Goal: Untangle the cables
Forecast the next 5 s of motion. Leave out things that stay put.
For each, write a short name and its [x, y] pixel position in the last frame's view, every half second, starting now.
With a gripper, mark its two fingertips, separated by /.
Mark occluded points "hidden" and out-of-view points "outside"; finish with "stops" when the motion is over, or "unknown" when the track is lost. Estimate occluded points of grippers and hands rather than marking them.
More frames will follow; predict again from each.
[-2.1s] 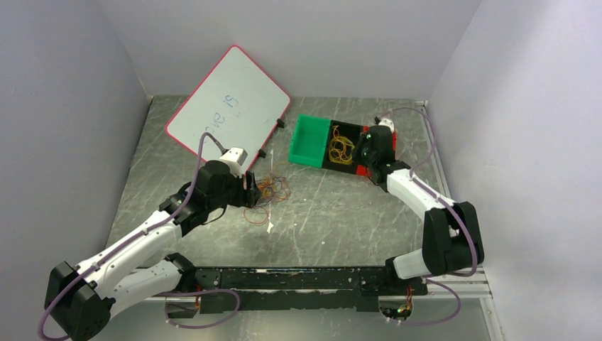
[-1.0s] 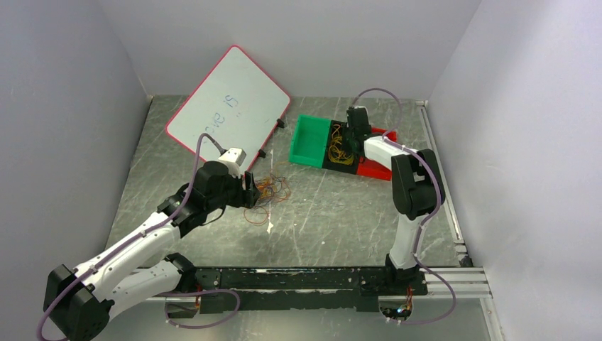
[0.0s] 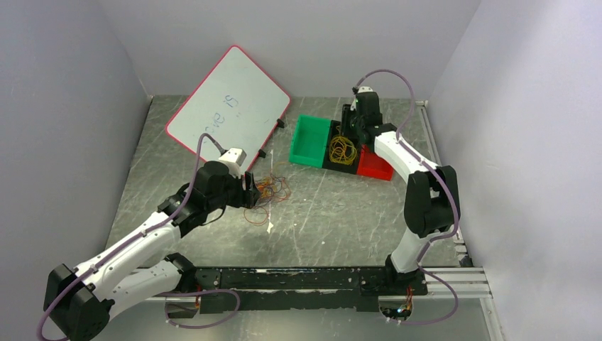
robot's right gripper: [340, 128]/[349, 129] [340, 131]/[346, 131] [347, 137]/[347, 137] [346, 141]/[349, 141] [345, 126]/[354, 126] [337, 147]/[339, 147] [337, 152]/[338, 152] [341, 150]/[341, 150] [337, 137]/[342, 137] [329, 149]/[336, 148] [286, 175]/[292, 171]

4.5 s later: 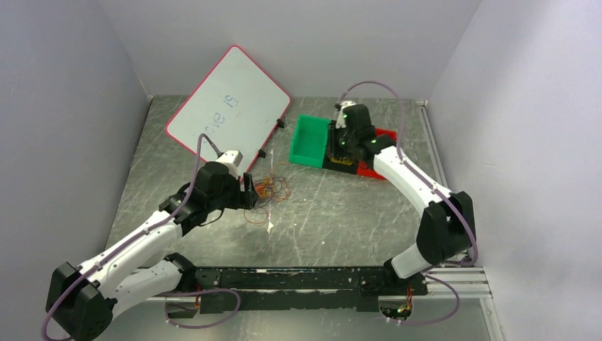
yellow cable: [270, 187] [270, 187] [270, 187] [270, 187] [270, 187] [267, 185] [271, 190] [274, 191] [275, 189] [279, 183] [293, 169]
orange cable: [266, 197] [266, 197] [266, 197] [266, 197] [266, 197] [263, 197] [265, 201] [266, 204] [265, 207] [268, 212] [271, 214]
dark purple cable tangle: [270, 192] [269, 193] [268, 193] [267, 193] [267, 193] [264, 194] [265, 200] [267, 204] [267, 207] [268, 213] [270, 215]
robot's left gripper: [239, 194]/[258, 196] [237, 191]/[255, 193] [236, 193]/[253, 194] [235, 194]/[252, 196] [235, 194]/[252, 196] [233, 190]/[251, 193] [248, 171]/[266, 179] [267, 159]/[282, 172] [280, 169]/[290, 178] [284, 193]/[290, 199] [283, 205]/[290, 210]
robot's right gripper: [326, 150]/[333, 149] [285, 175]/[291, 172] [274, 164]/[281, 156] [277, 168]/[283, 157] [280, 167]/[281, 165] [279, 156]/[279, 155] [289, 163]/[289, 163] [288, 161]/[288, 161] [285, 154]/[285, 154] [287, 140]/[287, 140] [302, 122]/[302, 121]

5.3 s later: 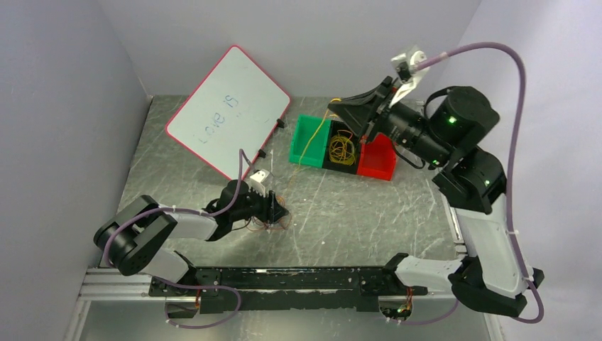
yellow cable: [304, 158] [325, 146] [348, 139] [369, 133] [383, 131] [391, 128] [366, 122] [327, 140] [312, 172] [302, 186] [292, 185]
orange cable: [272, 213] [272, 213] [272, 213] [272, 213] [272, 213] [271, 211] [269, 209] [268, 206] [265, 208] [260, 215] [259, 215]
dark purple cable tangle: [270, 216] [270, 216] [270, 216] [270, 216] [270, 215] [269, 214] [267, 213] [266, 212] [262, 213] [257, 217] [256, 217]
robot's left gripper: [281, 207]/[288, 212] [280, 206]/[288, 211] [277, 205]/[287, 210] [277, 205]/[286, 211] [276, 204]/[286, 210] [274, 203]/[285, 209] [274, 200]/[275, 201] [271, 193]/[271, 193] [270, 193]/[270, 193] [266, 205]/[266, 205] [266, 204]/[266, 204]
robot's right gripper: [331, 102]/[331, 102] [375, 81]/[375, 81] [422, 61]/[422, 61] [466, 55]/[466, 55] [497, 53]/[497, 53] [511, 48]/[511, 48] [526, 47]/[526, 47] [378, 108]/[379, 108] [365, 154]/[366, 154] [393, 162]/[408, 168] [318, 177]/[332, 171]

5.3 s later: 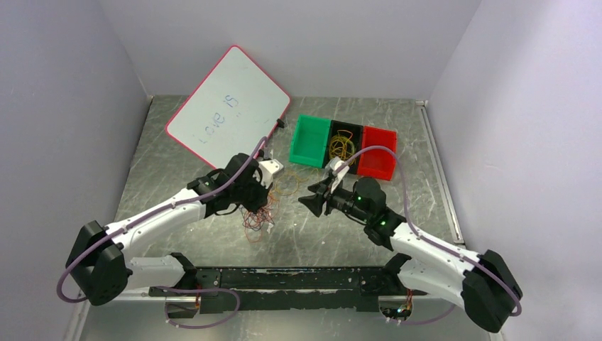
yellow cable: [285, 185] [281, 189] [278, 192] [278, 193] [280, 196] [288, 197] [303, 190] [324, 173] [328, 170] [315, 185] [302, 200]
orange cable: [259, 216] [261, 217] [262, 218] [263, 217] [267, 214] [277, 206] [291, 196] [315, 183] [320, 179] [311, 194] [299, 209]
dark purple cable tangle: [256, 218] [258, 220] [258, 222] [258, 222] [259, 220] [263, 212] [279, 201] [307, 185] [318, 186] [313, 202] [299, 210]
robot's left gripper: [266, 203]/[267, 204] [269, 208]/[269, 208] [271, 209]/[271, 210] [270, 210]/[270, 210] [269, 207]/[271, 210] [274, 203]/[275, 204] [283, 191]/[285, 194] [271, 205]/[278, 212] [263, 197]/[274, 209] [259, 174]/[276, 194] [269, 177]/[281, 199]
robot's right gripper: [299, 197]/[307, 187] [283, 200]/[288, 187] [274, 198]/[277, 188] [273, 199]/[275, 192] [277, 190]/[277, 190] [300, 179]/[300, 179] [320, 167]/[320, 167] [337, 143]/[337, 143] [337, 141]/[337, 141] [321, 155]/[321, 155] [308, 171]/[308, 171]

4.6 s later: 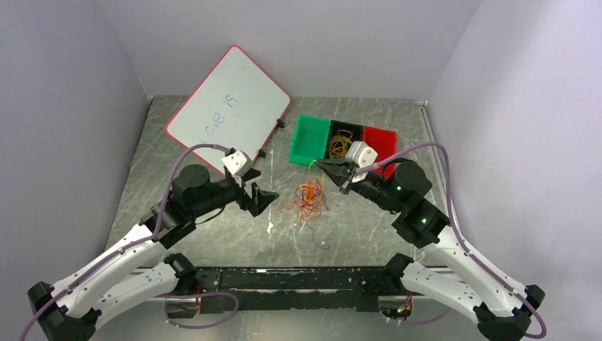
yellow cable: [310, 190] [299, 203] [301, 210] [298, 204] [294, 200] [293, 192] [286, 215] [292, 228] [298, 234] stops
orange cable: [308, 201] [295, 212] [299, 221] [293, 214] [291, 206] [295, 189] [299, 196] [292, 206] [284, 211] stops
dark purple cable tangle: [311, 207] [295, 211] [298, 220] [295, 218] [291, 210] [291, 196] [299, 200] [295, 206] [289, 208] stops
robot's left gripper: [262, 173]/[278, 194] [272, 179]/[283, 202] [285, 188]/[291, 212] [289, 176]/[295, 200] [291, 164]/[300, 177] [297, 167]/[301, 171] [297, 180]/[298, 181] [288, 190]/[290, 191] [277, 199]/[277, 199] [260, 195]/[270, 197] [238, 196]/[248, 195]
robot's right gripper: [316, 160]/[316, 160] [306, 178]/[306, 177] [302, 181]/[302, 181] [299, 176]/[299, 176] [294, 173]/[294, 173] [290, 168]/[290, 168] [292, 168]/[292, 168] [300, 160]/[300, 160] [322, 139]/[324, 137] [309, 171]/[317, 167] [273, 184]/[281, 176]

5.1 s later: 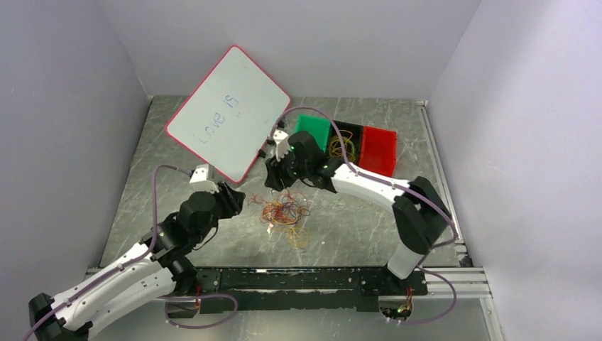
yellow cable: [298, 235] [298, 235] [298, 235] [298, 234] [294, 230] [293, 229] [293, 229] [293, 227] [293, 228] [286, 224] [286, 224]
orange cable: [282, 211] [282, 211] [282, 211] [281, 210] [272, 204] [270, 202] [270, 193] [292, 144] [314, 140] [325, 140] [341, 141]
dark purple cable tangle: [286, 209] [286, 209] [286, 209] [285, 209] [277, 208] [274, 207] [273, 208] [275, 210] [276, 211] [266, 211] [265, 211]
robot's left gripper: [233, 195]/[244, 193] [226, 197]/[237, 195] [225, 197]/[236, 196] [224, 195]/[236, 194] [235, 178]/[254, 184] [255, 163]/[274, 172] [275, 172]/[287, 180] [279, 195]/[288, 201] [276, 205]/[283, 208] [255, 208]/[262, 210] [253, 209]/[260, 209]
robot's right gripper: [265, 184]/[273, 177] [252, 196]/[259, 189] [254, 198]/[259, 193] [259, 192]/[259, 192] [253, 149]/[253, 149] [254, 141]/[254, 141] [260, 125]/[260, 125] [289, 89]/[289, 89] [323, 76]/[323, 76] [307, 94]/[307, 94] [327, 94]/[327, 94]

